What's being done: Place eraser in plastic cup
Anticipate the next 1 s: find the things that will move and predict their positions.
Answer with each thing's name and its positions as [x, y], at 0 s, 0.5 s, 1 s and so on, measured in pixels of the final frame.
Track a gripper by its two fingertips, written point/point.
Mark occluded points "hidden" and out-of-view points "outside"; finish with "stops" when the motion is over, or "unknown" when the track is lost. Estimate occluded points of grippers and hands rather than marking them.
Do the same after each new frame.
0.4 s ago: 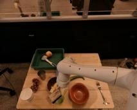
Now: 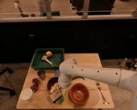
tan eraser with black stripe: [56, 96] [57, 97] [57, 99]
robot's right gripper: [61, 94]/[60, 93] [62, 95]/[61, 94] [64, 98]/[60, 94]

